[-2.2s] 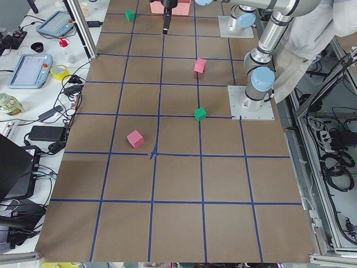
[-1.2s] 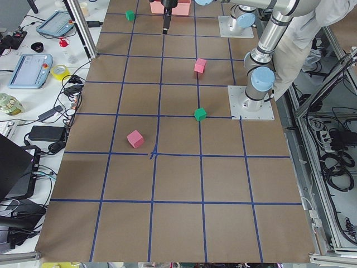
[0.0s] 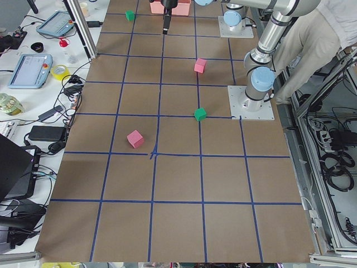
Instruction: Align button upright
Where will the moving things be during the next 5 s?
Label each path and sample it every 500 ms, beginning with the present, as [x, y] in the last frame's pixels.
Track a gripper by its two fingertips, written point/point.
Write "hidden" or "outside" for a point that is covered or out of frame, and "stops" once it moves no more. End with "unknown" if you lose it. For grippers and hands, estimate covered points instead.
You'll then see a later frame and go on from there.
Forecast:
robot's right gripper: outside outside outside [169, 3]/outside [170, 5]/outside [171, 5]/outside [171, 5]/outside [171, 5]/[172, 2] [170, 1]/outside outside outside

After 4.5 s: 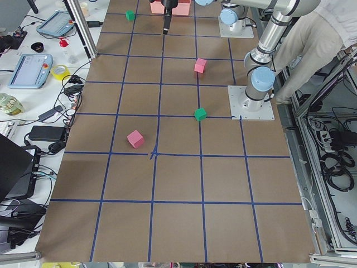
robot's right gripper: outside outside [158, 8]/[158, 5] [158, 32]/[158, 29] [162, 49]/[161, 46] [164, 57]/[163, 54] [164, 57]/[164, 55] [165, 57]/[164, 55] [166, 58]/[166, 55] [167, 58]/[166, 54] [166, 55]/[165, 48]

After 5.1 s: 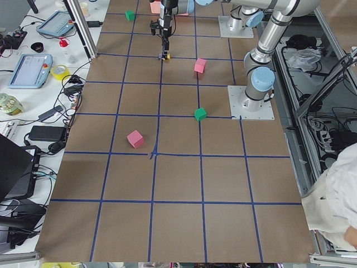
robot's left gripper: [165, 35]/[166, 23] [165, 35]/[166, 23] [165, 35]/[166, 23] [165, 35]/[166, 23] [165, 35]/[166, 23] [165, 35]/[166, 23] [165, 35]/[166, 23] [165, 35]/[166, 24] [161, 41]/[162, 30] [160, 46]/[161, 35] [166, 54]/[167, 44]
robot's right gripper: [166, 54]/[164, 46] [165, 34]/[164, 26] [168, 9]/[167, 1] [172, 0]/outside outside stops

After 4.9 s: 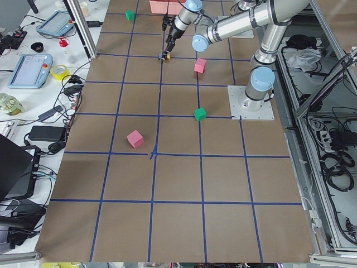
yellow-capped push button: [164, 57] [164, 57] [164, 57] [164, 57] [164, 57] [162, 55] [160, 52] [163, 45] hidden hidden hidden
robot's left gripper: [165, 53]/[166, 43] [167, 56]/[169, 48] [166, 59]/[167, 51] [166, 62]/[167, 54] [166, 62]/[167, 55] [164, 58]/[165, 54] [161, 55]/[162, 51] [167, 47]/[166, 43] [170, 42]/[166, 39] [167, 47]/[163, 44] [166, 49]/[162, 47]

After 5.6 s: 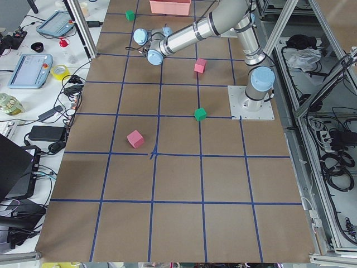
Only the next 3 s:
robot's left gripper: [166, 51]/[157, 47] [166, 34]/[155, 26] [174, 24]/[170, 13] [170, 29]/[171, 18] [158, 37]/[160, 27] [162, 37]/[163, 27] [170, 37]/[172, 27]

